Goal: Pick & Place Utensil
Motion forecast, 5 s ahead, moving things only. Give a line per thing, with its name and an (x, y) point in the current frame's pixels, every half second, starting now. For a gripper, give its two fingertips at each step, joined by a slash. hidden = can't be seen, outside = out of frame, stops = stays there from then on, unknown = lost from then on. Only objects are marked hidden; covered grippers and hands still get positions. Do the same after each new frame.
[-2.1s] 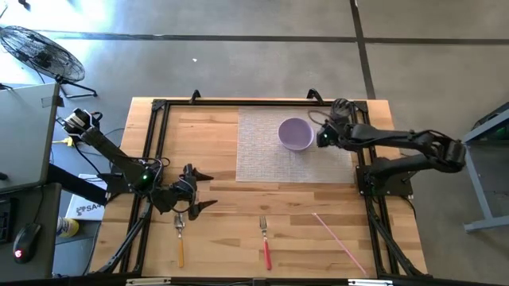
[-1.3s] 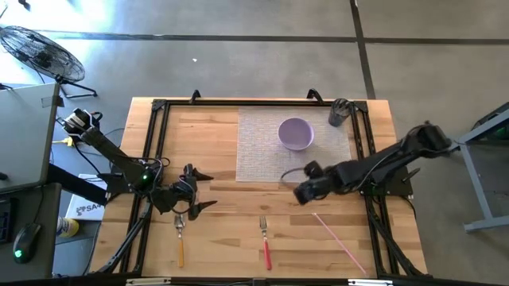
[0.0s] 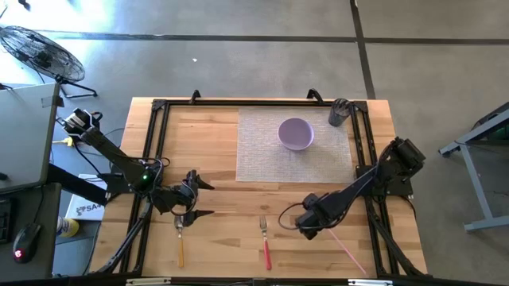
pink straw: (340, 244) (333, 227) (327, 210) (320, 193) (351, 128) (358, 103) (351, 100) (344, 102) hidden hidden (332, 106)
robot's right gripper: (319, 222)/(322, 219) (324, 225)/(327, 222) (319, 214)/(319, 214) (309, 168)/(309, 168) (356, 100)/(356, 100) (374, 84)/(374, 84) (358, 69)/(358, 69) (344, 77)/(345, 77) (341, 89)/(347, 88) (330, 98)/(339, 94) (293, 160)/(299, 153)

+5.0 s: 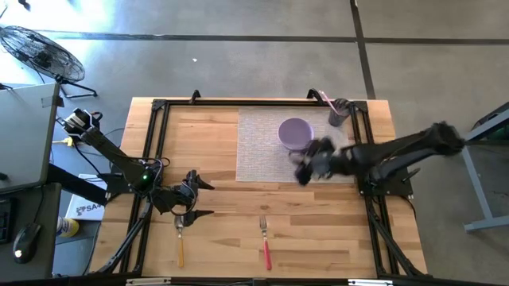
fork with pink handle: (266, 243) (266, 243) (268, 242) (271, 241) (274, 241) (274, 240) hidden (286, 178) (298, 139) (306, 141) (304, 141)
robot's right gripper: (293, 160)/(299, 153) (266, 218)/(273, 211) (262, 246)/(270, 239) (269, 244)/(276, 237) (278, 239)/(283, 231) (276, 238)/(278, 234) (274, 229)/(275, 226) (284, 174)/(286, 172) (302, 140)/(304, 138) (311, 143)/(313, 141) (305, 142)/(307, 140)

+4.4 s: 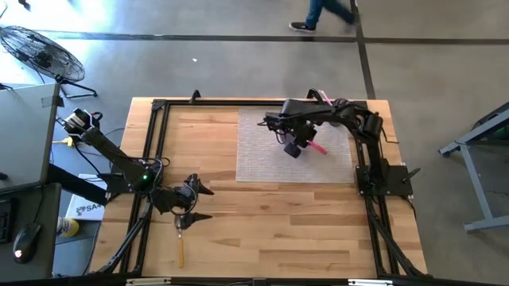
spoon with yellow handle: (180, 241) (180, 241) (180, 241) (180, 241) (180, 241) (180, 241) (180, 241) (180, 241) (187, 236) (195, 227) (195, 219)
robot's left gripper: (214, 194)/(213, 216) (214, 193)/(213, 215) (215, 191)/(214, 213) (214, 193)/(213, 215) (211, 202)/(209, 224) (198, 239)/(199, 255) (187, 242)/(193, 253) (177, 236)/(186, 247) (185, 230)/(191, 243) (195, 216)/(202, 230) (200, 212)/(205, 219)
robot's right gripper: (312, 143)/(313, 141) (305, 141)/(307, 139) (303, 141)/(304, 139) (302, 141)/(307, 135) (287, 144)/(292, 137) (266, 159)/(269, 150) (263, 148)/(266, 140) (262, 149)/(266, 141) (262, 152)/(265, 144) stops

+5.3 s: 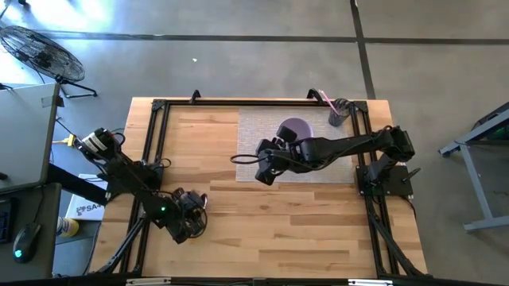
spoon with yellow handle: (195, 217) (197, 215) (199, 212) (198, 212) (198, 212) (193, 205) (192, 192) (195, 185) (195, 185) (198, 186) (200, 186)
robot's left gripper: (202, 206)/(204, 210) (211, 197)/(213, 201) (208, 204)/(213, 213) (200, 207)/(205, 215) (200, 205)/(206, 213) (202, 206)/(203, 208) (200, 179)/(201, 179) (199, 177)/(199, 177) (197, 175)/(198, 176) (199, 174)/(205, 178) (203, 178)/(208, 182)
robot's right gripper: (261, 155)/(265, 147) (261, 156)/(265, 148) (261, 156)/(265, 149) (261, 159)/(265, 151) (261, 159)/(265, 151) (260, 160)/(264, 152) (237, 182)/(240, 174) (228, 188)/(231, 180) stops

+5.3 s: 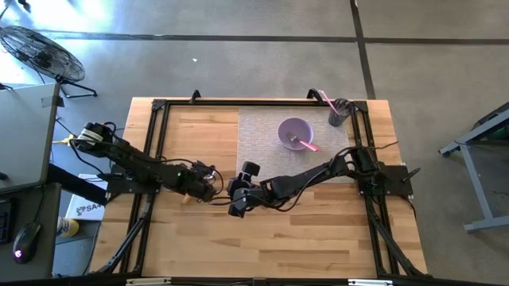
spoon with yellow handle: (200, 186) (200, 186) (200, 186) (201, 186) (202, 186) (202, 187) (202, 187) (203, 184) (204, 180) (211, 168) (226, 170)
robot's left gripper: (203, 178)/(206, 181) (204, 178)/(205, 179) (204, 173)/(204, 173) (204, 173)/(204, 173) (206, 176)/(206, 176) (207, 176)/(207, 176) (206, 176)/(207, 177) (206, 174)/(206, 174) (211, 172)/(211, 172) (218, 159)/(218, 159) (239, 166)/(239, 166)
robot's right gripper: (228, 187)/(231, 179) (228, 187)/(231, 179) (241, 187)/(244, 179) (241, 188)/(244, 180) (239, 188)/(242, 180) (238, 188)/(241, 180) (238, 188)/(241, 180) (239, 186)/(242, 178) (238, 187)/(241, 179) (231, 193)/(234, 182) (229, 205)/(226, 198)

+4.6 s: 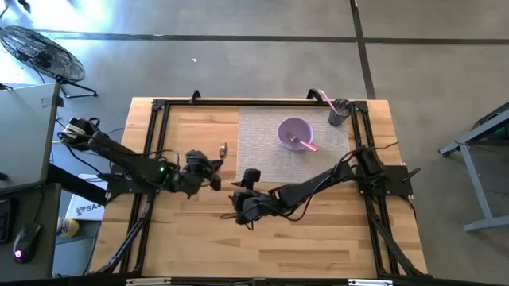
spoon with yellow handle: (213, 166) (230, 171) (237, 173) (237, 174) (239, 172) (245, 176) (267, 151) (280, 130) (286, 124) (288, 127) (290, 130)
robot's left gripper: (222, 160)/(222, 160) (240, 166)/(240, 166) (243, 168)/(243, 168) (243, 170)/(243, 170) (242, 171)/(242, 172) (234, 161)/(234, 166) (216, 168)/(219, 176) (216, 178)/(220, 188) (220, 184)/(224, 194) (225, 185)/(228, 195) (228, 182)/(231, 191)
robot's right gripper: (229, 196)/(232, 184) (228, 204)/(225, 199) (221, 198)/(217, 196) (219, 194)/(218, 194) (219, 189)/(219, 188) (224, 188)/(224, 188) (242, 146)/(243, 144) (260, 111)/(260, 109) (264, 108)/(264, 107) (264, 117)/(264, 116) (271, 119)/(271, 118)

